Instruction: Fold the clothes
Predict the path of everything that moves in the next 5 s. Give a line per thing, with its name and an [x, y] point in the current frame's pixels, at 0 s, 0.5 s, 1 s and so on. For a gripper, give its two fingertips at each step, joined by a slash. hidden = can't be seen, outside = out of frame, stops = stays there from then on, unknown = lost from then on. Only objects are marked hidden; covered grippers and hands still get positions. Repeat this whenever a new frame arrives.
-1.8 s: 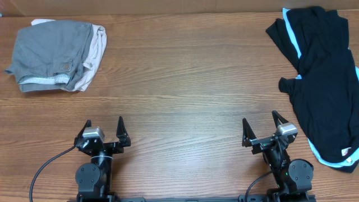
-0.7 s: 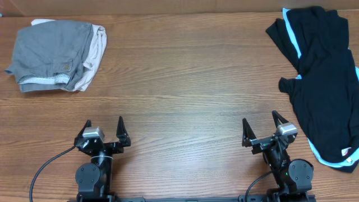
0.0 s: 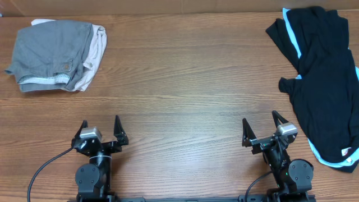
black t-shirt: [324, 84] [324, 84] [324, 84] [324, 84] [324, 84] [324, 84] [324, 84] [324, 84] [324, 84] [324, 84] [315, 75]
robot's left gripper: [86, 122]/[115, 116] [84, 123]/[113, 116] [99, 118]/[128, 118] [97, 99]/[128, 101] [97, 73]/[129, 75] [111, 69]/[138, 70] [118, 71]/[143, 71] [121, 74]/[144, 73] [121, 73]/[145, 73] [125, 69]/[138, 69] [104, 54]/[121, 52]
robot's right gripper: [245, 120]/[273, 112] [245, 119]/[274, 112] [243, 120]/[271, 111] [251, 115]/[282, 105] [248, 84]/[279, 79] [238, 72]/[266, 72] [266, 83]/[287, 87] [283, 82]/[303, 87] [282, 88]/[295, 90] [289, 89]/[289, 89] [288, 58]/[288, 58]

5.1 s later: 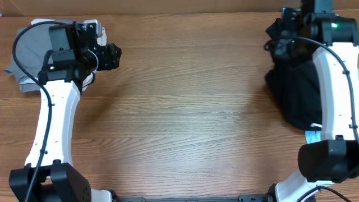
black t-shirt: [313, 73] [259, 82] [219, 92] [206, 100] stops
robot's left gripper: [103, 52]/[120, 51] [85, 50]/[105, 46] [75, 51]/[97, 46] [71, 52]/[97, 46] [109, 34]/[135, 35] [158, 19]/[181, 26] [172, 35]/[187, 42] [173, 46]/[184, 50] [177, 44]/[187, 49] [183, 51]/[183, 51] [204, 56]/[206, 58]
robot's right gripper: [280, 56]/[281, 56] [198, 73]/[198, 72] [144, 114]/[146, 112] [142, 118]/[155, 110] [202, 68]/[225, 68] [250, 55]/[274, 62] [251, 55]/[274, 62] stops

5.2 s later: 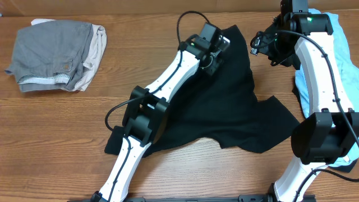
black t-shirt: [208, 101] [206, 101] [206, 101] [206, 101] [206, 101] [200, 98] [185, 91] [178, 88] stops
robot's left gripper: [206, 58]/[216, 65] [180, 39]/[197, 45] [168, 37]/[185, 42] [174, 46]/[183, 49] [181, 49]/[188, 51] [174, 47]/[174, 47] [107, 45]/[111, 45] [88, 20]/[109, 15] outside [117, 9]/[149, 15] [121, 14]/[153, 19]
robot's right gripper: [253, 55]/[276, 60] [253, 54]/[276, 60] [253, 53]/[276, 59] [253, 52]/[276, 58] [253, 52]/[276, 58] [253, 52]/[276, 58] [253, 50]/[276, 56] [253, 52]/[275, 58] [270, 72]/[295, 79] [254, 108]/[282, 117] [232, 126]/[250, 137]

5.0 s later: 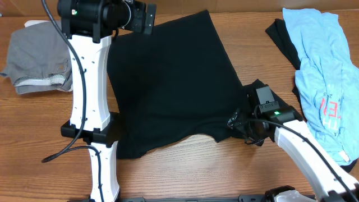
black t-shirt: [178, 88] [184, 87] [195, 84] [204, 82] [204, 82] [204, 82] [199, 84] [194, 85] [191, 86] [189, 88] [187, 90]
robot's left gripper: [121, 13]/[152, 18] [128, 20]/[158, 25] [131, 16]/[161, 21] [134, 29]/[161, 33] [148, 64]/[148, 64] [144, 72]/[144, 72] [141, 80]/[141, 80] [124, 91]/[124, 91] [116, 104]/[116, 104] [89, 66]/[99, 64] [76, 37]/[92, 34]
robot's right gripper: [232, 126]/[251, 136] [240, 126]/[241, 126] [272, 107]/[272, 107] [283, 75]/[297, 86] [270, 62]/[294, 75] [252, 65]/[276, 74] [253, 65]/[278, 75] [253, 63]/[278, 73] [254, 64]/[279, 74] [263, 79]/[288, 94] [241, 115]/[264, 127]

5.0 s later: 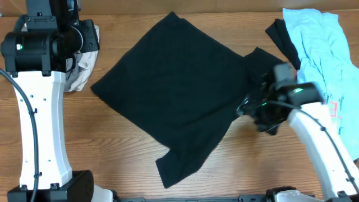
black t-shirt: [187, 90] [187, 90] [187, 89] [187, 88] [187, 88] [187, 88] [187, 88] [187, 88] [187, 88] [187, 89] [205, 103]
robot's left gripper: [77, 37]/[93, 34] [85, 43]/[98, 40] [86, 44]/[99, 42] [86, 44]/[99, 42] [86, 44]/[99, 42] [86, 44]/[100, 42] [86, 42]/[100, 39] [88, 41]/[102, 39] stops
robot's right gripper: [239, 117]/[261, 128] [223, 129]/[234, 133] [226, 123]/[226, 123] [208, 107]/[219, 110] [215, 121]/[230, 125] [225, 126]/[234, 129] [229, 122]/[239, 126] [223, 114]/[233, 116] [221, 109]/[229, 110] [234, 119]/[234, 119] [268, 134]/[271, 135]

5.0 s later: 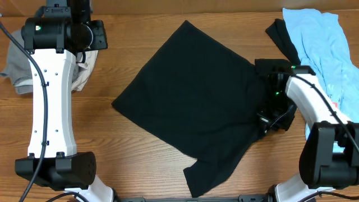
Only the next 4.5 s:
black t-shirt: [205, 103] [205, 103] [205, 103] [205, 103] [201, 100] [182, 88] [169, 84] stops
robot's left gripper: [89, 40]/[103, 38] [116, 35]/[128, 35] [182, 54]/[196, 64] [199, 73]/[210, 89] [194, 68]/[208, 83] [139, 58]/[161, 60] [131, 64]/[153, 61] [145, 42]/[169, 40] [141, 39]/[167, 38] [140, 39]/[166, 38]
robot's right gripper: [268, 134]/[271, 135] [263, 130]/[276, 135] [257, 104]/[285, 116] [257, 103]/[285, 115] [257, 102]/[285, 114] [254, 94]/[281, 106] [239, 98]/[261, 108] [212, 109]/[221, 112] [207, 120]/[207, 120] [179, 118]/[197, 121]

